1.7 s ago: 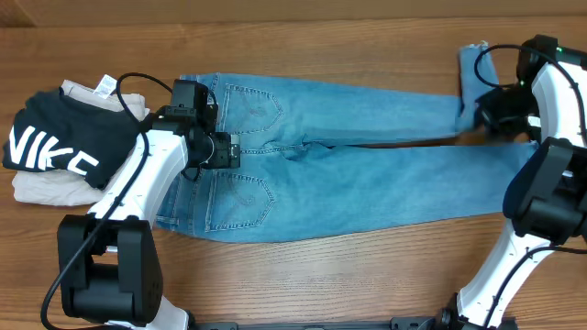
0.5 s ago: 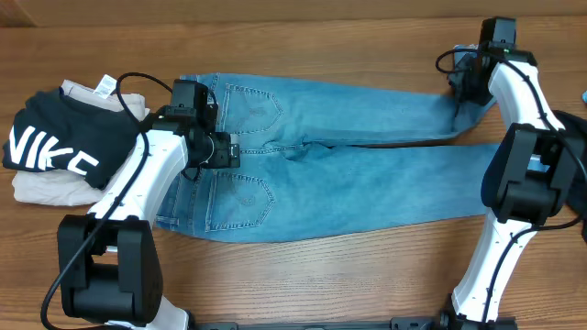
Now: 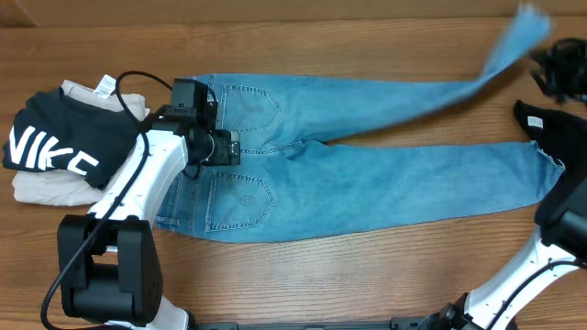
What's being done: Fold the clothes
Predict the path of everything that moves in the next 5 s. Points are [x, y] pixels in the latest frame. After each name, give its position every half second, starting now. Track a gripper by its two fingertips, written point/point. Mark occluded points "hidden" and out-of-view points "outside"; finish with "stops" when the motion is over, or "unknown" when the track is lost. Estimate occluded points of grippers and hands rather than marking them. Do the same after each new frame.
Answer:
robot's left gripper: [198, 155]/[236, 153] [197, 154]/[236, 152] [129, 131]/[183, 124] [145, 188]/[196, 169] [193, 263]/[228, 234] [205, 223]/[206, 222] [204, 210]/[205, 209] [198, 221]/[199, 220] [175, 235]/[176, 234] [172, 180]/[172, 179] [181, 144]/[188, 142]
robot's right gripper: [533, 60]/[534, 75] [527, 101]/[533, 119] [549, 79]/[567, 112] [502, 157]/[525, 198] [482, 181]/[502, 221] [481, 181]/[501, 221] [487, 190]/[502, 230] [499, 214]/[499, 214] [563, 193]/[563, 193] [525, 134]/[525, 134] [500, 96]/[502, 99]

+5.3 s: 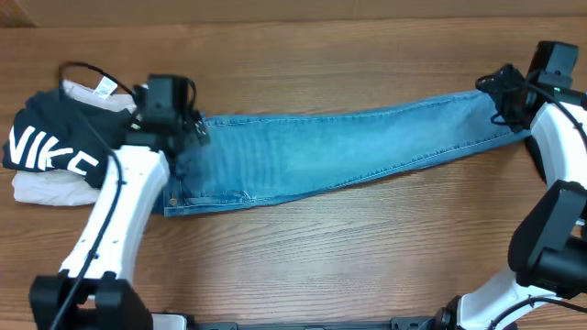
blue denim jeans: [327, 151] [327, 151] [327, 151] [327, 151] [329, 150] [346, 147] [373, 144] [345, 152] [326, 154] [317, 154] [299, 152]
robot's left gripper: [139, 143]/[185, 127] [154, 171]/[200, 156] [205, 202]/[246, 196] [207, 214]/[242, 205] [205, 222]/[242, 213] [200, 199]/[239, 192] [136, 113]/[192, 98] [98, 88]/[166, 69] stops
robot's right gripper: [490, 88]/[508, 116] [470, 128]/[493, 161] [453, 138]/[478, 171] [476, 120]/[495, 153] [498, 101]/[511, 127] [525, 130]/[525, 131] [516, 84]/[516, 84] [362, 126]/[362, 126] [341, 133]/[341, 133] [358, 111]/[359, 111] [281, 131]/[281, 131]

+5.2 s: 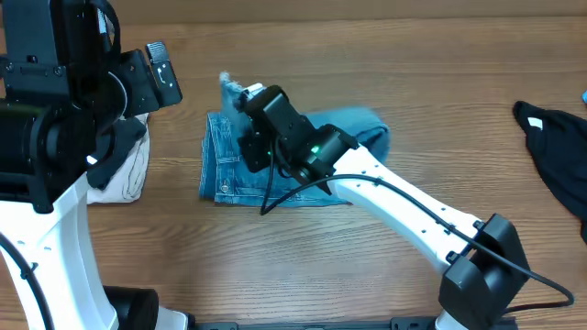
blue denim jeans: [293, 151] [313, 132] [349, 149] [325, 152] [302, 155] [296, 156] [295, 157] [295, 159] [305, 160] stops
robot's left gripper: [98, 86]/[167, 68] [98, 86]/[167, 68] [106, 85]/[174, 69] [107, 86]/[174, 69] [108, 86]/[175, 70] [111, 86]/[177, 70] [111, 86]/[177, 70] [110, 85]/[178, 70] [110, 85]/[178, 71] [110, 84]/[179, 77] [110, 84]/[179, 77]
robot's right gripper: [247, 140]/[248, 140] [378, 79]/[378, 79] [460, 87]/[460, 87] [310, 127]/[310, 127] [255, 142]/[258, 142] [230, 165]/[249, 159] [294, 113]/[322, 111] [366, 123]/[376, 125] [398, 190]/[402, 192] [309, 147]/[317, 147] [226, 228]/[229, 226]

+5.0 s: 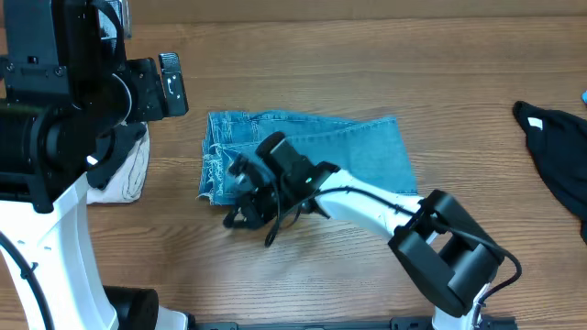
blue denim jeans: [307, 160] [307, 160] [307, 160] [307, 160] [251, 167] [235, 166] [235, 163] [235, 163] [236, 165] [240, 167] [246, 167]
robot's left gripper: [110, 84]/[179, 77] [138, 112]/[199, 102] [179, 182]/[214, 168] [213, 164]/[240, 148] [199, 178]/[200, 177] [209, 122]/[211, 123] [232, 148]/[236, 149] [237, 118]/[274, 119] [200, 126]/[202, 125] [213, 160]/[217, 159] [181, 145]/[211, 128]
robot's right gripper: [228, 224]/[231, 223] [341, 154]/[360, 159] [379, 154]/[403, 165] [379, 155]/[403, 165] [381, 158]/[402, 167] [382, 156]/[403, 166] [382, 158]/[403, 168] [376, 154]/[394, 162] [259, 156]/[263, 155] [284, 184]/[287, 185] [338, 178]/[344, 181]

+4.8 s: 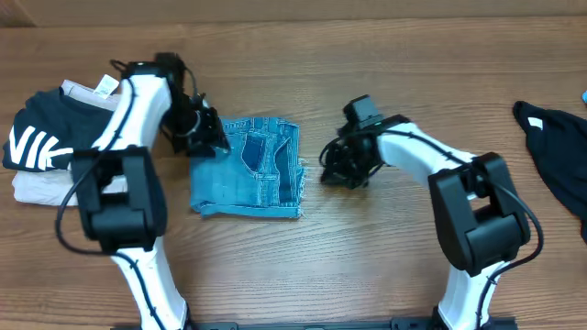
blue denim jeans: [246, 167] [246, 167] [271, 163] [167, 142] [64, 121] [65, 128] [66, 135] stops
robot's left gripper: [213, 153]/[228, 145] [180, 179]/[213, 157] [233, 174]/[236, 172] [182, 79]/[183, 78] [29, 123]/[30, 122] [28, 177]/[36, 140] outside [61, 153]/[61, 153] [60, 94]/[77, 86] [74, 169]/[144, 158] [75, 166]/[144, 153]
robot's right gripper: [325, 181]/[329, 183] [337, 173]/[359, 183] [336, 175]/[358, 185] [337, 178]/[360, 189] [338, 183]/[362, 194] [340, 191]/[364, 202] [340, 191]/[365, 202] [343, 200]/[368, 211] [353, 138]/[381, 144] [418, 167]/[472, 152] [421, 183]/[475, 169]

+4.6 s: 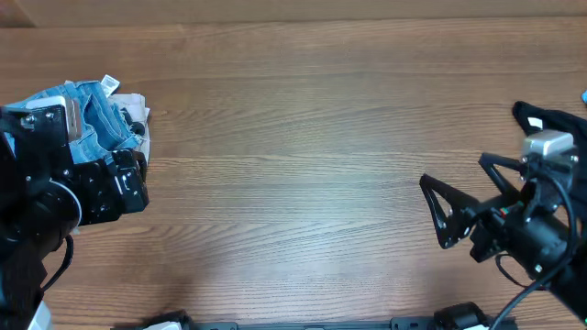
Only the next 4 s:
robot's left gripper: [74, 170]/[144, 158] [76, 165]/[144, 153] [76, 164]/[144, 152] [76, 164]/[144, 152] [84, 162]/[152, 153] [87, 127]/[157, 126] [167, 199]/[215, 207] [176, 209]/[221, 216] [176, 209]/[221, 216]
robot's right gripper: [422, 174]/[476, 159] [428, 184]/[483, 171] [395, 215]/[436, 208] [385, 221]/[424, 212] stops

